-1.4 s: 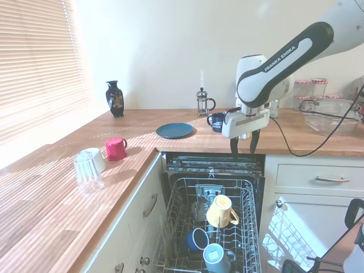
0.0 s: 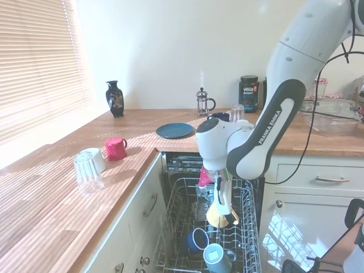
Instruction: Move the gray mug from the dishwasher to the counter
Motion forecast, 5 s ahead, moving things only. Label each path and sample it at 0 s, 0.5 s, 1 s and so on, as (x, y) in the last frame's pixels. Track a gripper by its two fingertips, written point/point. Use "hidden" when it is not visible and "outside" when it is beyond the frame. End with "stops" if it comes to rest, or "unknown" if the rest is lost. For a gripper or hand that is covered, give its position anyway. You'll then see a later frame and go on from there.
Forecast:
gray-blue mug: (218, 260) (218, 260) (218, 260) (218, 260) (218, 260) (218, 260) (218, 260) (217, 260) (218, 259) (214, 258) (210, 234)
robot gripper: (233, 223)/(229, 212) (235, 241)/(231, 228) (234, 255)/(230, 241) (232, 262)/(229, 248) (232, 266)/(229, 251) (234, 268)/(230, 254) (235, 268)/(232, 254) (233, 265)/(231, 258) (232, 263)/(231, 260) (229, 259)/(228, 257) (226, 237)/(225, 234)

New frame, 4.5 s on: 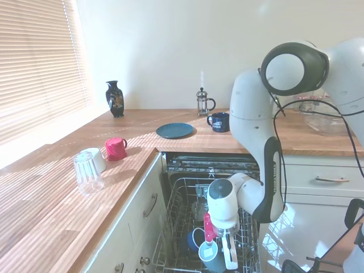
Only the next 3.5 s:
gray-blue mug: (214, 258) (210, 234) (199, 182) (197, 142) (206, 131) (214, 136) stops
robot gripper: (229, 259)/(228, 257) (226, 237)/(225, 234) (213, 189)/(214, 187) (209, 152)/(210, 150) (216, 141)/(218, 139) (222, 144)/(224, 143) (222, 143)/(225, 141) (222, 142)/(226, 140)

